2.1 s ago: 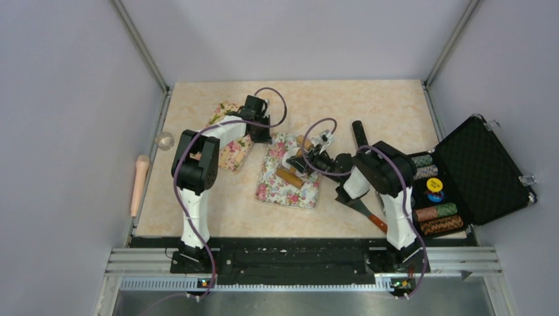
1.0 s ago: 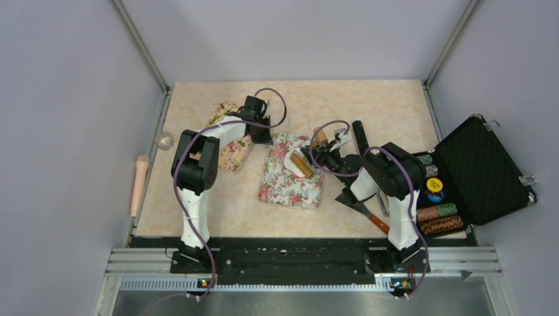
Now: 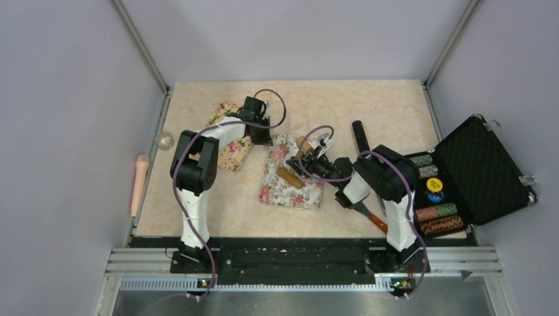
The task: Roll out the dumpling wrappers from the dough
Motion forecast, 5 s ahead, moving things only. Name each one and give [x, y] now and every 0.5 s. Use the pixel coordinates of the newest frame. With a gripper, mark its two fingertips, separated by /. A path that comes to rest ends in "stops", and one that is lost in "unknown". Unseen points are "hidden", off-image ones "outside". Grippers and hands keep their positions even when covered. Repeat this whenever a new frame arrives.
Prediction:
wooden double-ended roller: [296, 162] [307, 156] [314, 152] [308, 154] [301, 157] [296, 160] [312, 151] [311, 152] [304, 154] [295, 159] [291, 162]
right gripper: [291, 161]/[299, 167] [304, 154]/[310, 160] [311, 151]/[317, 156] [304, 154]/[310, 159] [297, 157]/[304, 163] [292, 160]/[299, 165] [309, 150]/[315, 156] [308, 151]/[314, 157] [301, 154]/[307, 159] [291, 159]/[298, 164] [288, 161]/[296, 165]

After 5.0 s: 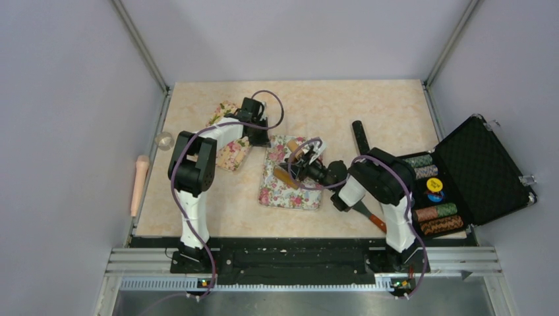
wooden double-ended roller: [290, 165] [314, 110] [328, 138] [341, 166] [339, 168] stops
metal ring cutter: [164, 141] [164, 141] [164, 141] [164, 141] [164, 141] [164, 141] [164, 141] [165, 140] [185, 138] [233, 135] [273, 141]
left gripper: [266, 147]/[270, 146] [266, 146]/[272, 145] [252, 134]/[261, 132] [235, 122]/[247, 118] [205, 127]/[218, 124] [176, 132]/[189, 130] [165, 135]/[178, 134] [165, 136]/[177, 134] [183, 137]/[193, 134] [228, 137]/[237, 132] [270, 149]/[278, 143]
right gripper: [286, 164]/[294, 168] [309, 112]/[318, 116] [322, 140]/[333, 138] [334, 167]/[349, 160] [339, 157]/[352, 155] [344, 147]/[356, 150] [345, 143]/[358, 149] [346, 142]/[358, 148] [347, 142]/[359, 148] [350, 140]/[362, 145] [355, 137]/[367, 142]

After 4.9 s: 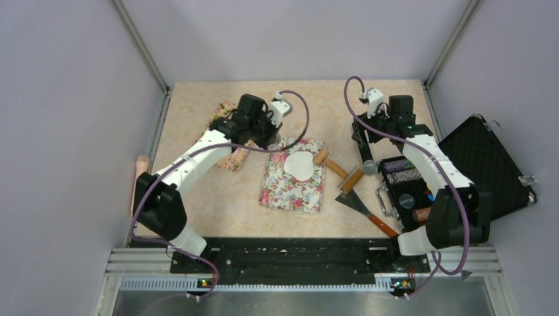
metal ring cutter: [273, 141] hidden hidden hidden hidden hidden hidden [298, 166] stops
left gripper: [266, 146]/[274, 140] [287, 164]/[296, 158] [296, 172]/[305, 165] [298, 172]/[306, 165] [300, 172]/[308, 165] [300, 172]/[311, 163] [300, 172]/[315, 159] [300, 173]/[319, 156] [272, 153]/[285, 129] [264, 149]/[273, 128] [269, 153]/[276, 142]
right gripper: [354, 137]/[366, 142] [359, 135]/[372, 140] [362, 134]/[374, 140] [361, 134]/[374, 140] [361, 134]/[374, 140] [359, 134]/[373, 140] [356, 135]/[371, 141] [354, 136]/[370, 142] [320, 153]/[338, 159] [295, 160]/[313, 168] [284, 159]/[304, 170]

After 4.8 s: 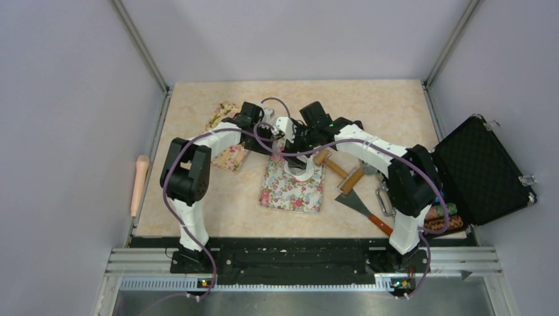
right gripper: [286, 158]/[304, 168] [282, 160]/[303, 172] [280, 161]/[301, 175] stops

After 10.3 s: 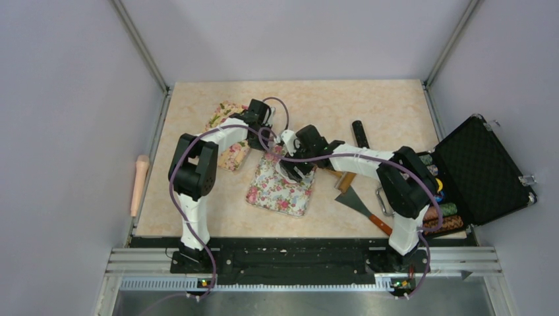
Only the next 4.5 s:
left gripper: [264, 149]/[269, 147] [264, 149]/[269, 147] [264, 149]/[269, 147] [264, 149]/[269, 147] [264, 149]/[269, 147] [264, 149]/[269, 147] [264, 149]/[269, 146] [258, 149]/[272, 133] [259, 151]/[269, 134] [259, 151]/[266, 134]
right gripper: [283, 168]/[300, 181] [281, 163]/[303, 176] [286, 166]/[308, 173] [286, 175]/[308, 177] [286, 174]/[308, 177] [285, 174]/[307, 176] [285, 174]/[306, 176] [283, 169]/[304, 171] stops

